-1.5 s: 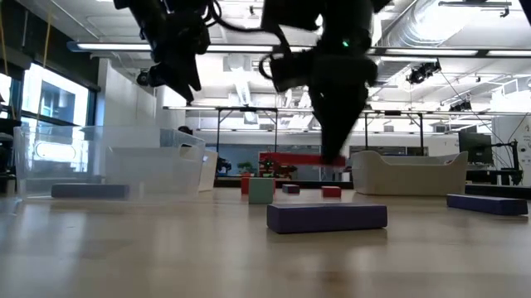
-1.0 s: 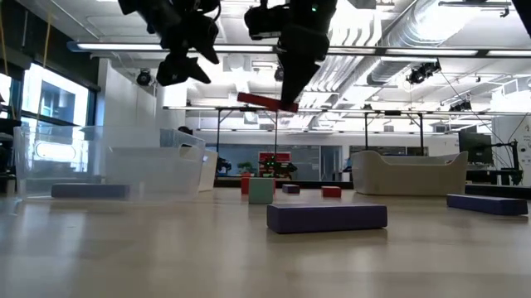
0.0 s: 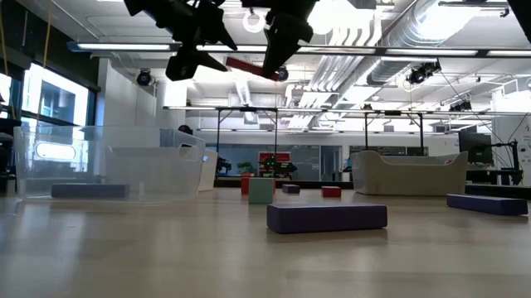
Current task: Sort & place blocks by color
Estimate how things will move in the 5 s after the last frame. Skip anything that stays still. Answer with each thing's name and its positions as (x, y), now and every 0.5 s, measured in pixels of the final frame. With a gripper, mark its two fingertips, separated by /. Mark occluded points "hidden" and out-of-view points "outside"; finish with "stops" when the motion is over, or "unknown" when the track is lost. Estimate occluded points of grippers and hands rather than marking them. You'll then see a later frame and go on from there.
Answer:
long red block: (252, 69) (248, 65) (245, 60) (242, 61) (229, 76) (196, 110) (187, 132) (178, 153) stops
robot's left gripper: (227, 70)/(235, 51) (231, 66)/(239, 48) (235, 59)/(238, 53) (237, 61)/(239, 57) (222, 82)/(225, 80) (183, 113)/(186, 112) (177, 138)/(179, 138) (174, 151)/(177, 150) (171, 151)/(177, 150) (164, 136)/(170, 134) (165, 90)/(170, 83)
robot's right gripper: (266, 77)/(265, 75) (256, 68)/(257, 66) (254, 67)/(256, 66) (256, 68)/(257, 66) (260, 69)/(265, 63) (262, 70)/(269, 66) (261, 71)/(269, 67) (258, 71)/(268, 70) stops

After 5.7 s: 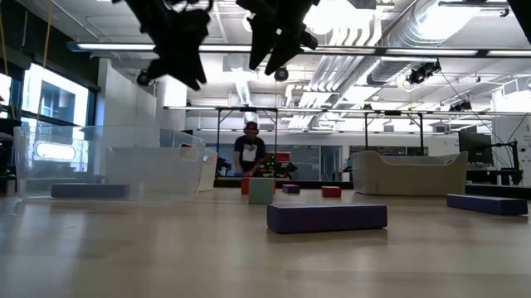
robot's left gripper: (200, 91)/(205, 85) (203, 133)/(209, 130) (194, 142)/(200, 140) (201, 141)/(207, 138) (192, 149)/(199, 147) (178, 151)/(184, 150) (175, 111)/(180, 106) (156, 65)/(162, 54) (98, 59)/(111, 41) (60, 59)/(74, 39) (7, 96)/(23, 76)
robot's right gripper: (252, 69)/(266, 74) (251, 69)/(266, 74) (251, 69)/(266, 74) (252, 70)/(267, 74) (252, 69)/(267, 74) (252, 69)/(267, 74) (251, 69)/(265, 75) (248, 62)/(258, 72) (253, 61)/(262, 71) (267, 71)/(274, 79) (270, 77)/(277, 83)

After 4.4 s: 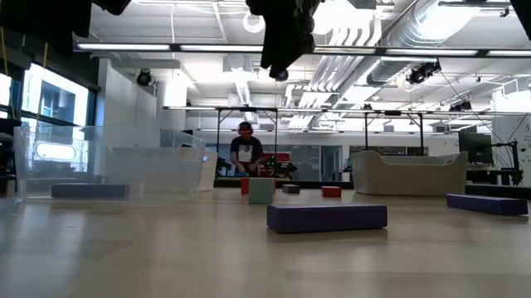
long green block: hidden hidden hidden hidden hidden hidden hidden (58, 152) (151, 58) (187, 37) (210, 23)
robot's left gripper: (68, 58)/(81, 39) (17, 89)/(31, 69) outside outside outside outside outside (57, 156)/(58, 150) (163, 58)/(168, 47) (192, 43)/(197, 35) (212, 28)/(216, 20)
robot's right gripper: (265, 70)/(273, 78) (269, 76)/(277, 83) (272, 78)/(279, 85) (273, 78)/(282, 85) (272, 79)/(281, 85) (271, 79)/(280, 85) (271, 79)/(280, 85) (270, 72)/(278, 83) (272, 72)/(280, 83) (265, 68)/(274, 80) (241, 59)/(251, 70)

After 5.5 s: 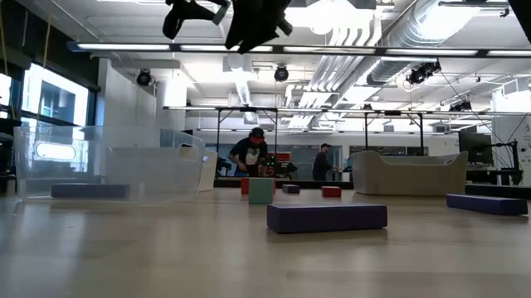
long green block: (221, 12) hidden hidden hidden hidden hidden hidden (253, 17) (270, 41) (315, 75) (348, 91)
robot's left gripper: (222, 17)/(225, 8) outside outside outside outside outside outside (232, 5)/outside (231, 10)/outside stops
robot's right gripper: (227, 47)/(238, 52) (222, 4)/(238, 4) outside outside outside outside outside (254, 12)/(257, 12) (274, 48)/(276, 47) (320, 77)/(321, 75) (357, 94)/(358, 92)

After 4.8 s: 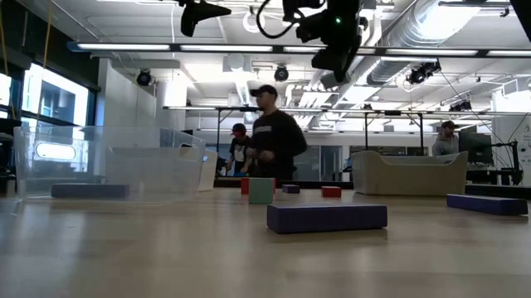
long green block: (334, 79) (368, 107) (385, 138) hidden hidden hidden hidden hidden hidden hidden hidden
robot's left gripper: (231, 11)/outside (231, 12)/outside (231, 12)/outside (231, 12)/outside (231, 12)/outside (231, 13)/outside (228, 24)/(232, 6) (223, 35)/(227, 21) (222, 36)/(226, 21) (217, 44)/(221, 30) (218, 44)/(221, 30)
robot's right gripper: (339, 81)/(340, 79) (378, 108)/(379, 107) (387, 140)/(389, 139) (386, 154)/(388, 154) (391, 176)/(393, 176) (389, 176)/(393, 176) (380, 163)/(387, 163) (380, 140)/(389, 141) (378, 124)/(389, 125) (387, 115)/(400, 117) (410, 104)/(424, 106)

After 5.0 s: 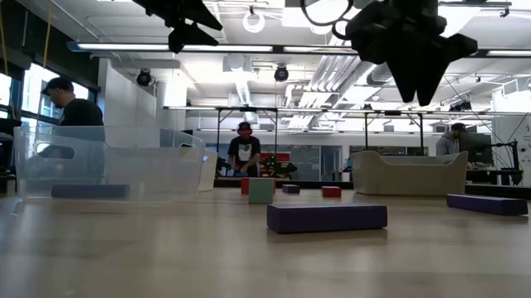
long purple block: (487, 204) (487, 204) (487, 204) (478, 200) (456, 188) (434, 175) (384, 140) (327, 98) (292, 72) stops
robot's left gripper: (218, 44)/(221, 30) (218, 44)/(221, 30) (218, 44)/(221, 30) (218, 43)/(221, 30) (218, 43)/(221, 30) (217, 44)/(222, 29) (216, 45)/(223, 27) (220, 38)/(227, 17) (222, 30)/(232, 7) (238, 50)/(251, 27) (259, 70)/(274, 47)
robot's right gripper: (410, 104)/(424, 106) (463, 125)/(481, 125) (480, 160)/(504, 160) (483, 199)/(519, 198) (500, 215)/(523, 216) (461, 194)/(473, 195) (358, 134)/(365, 137) (312, 95)/(315, 98) (298, 82)/(300, 83) stops

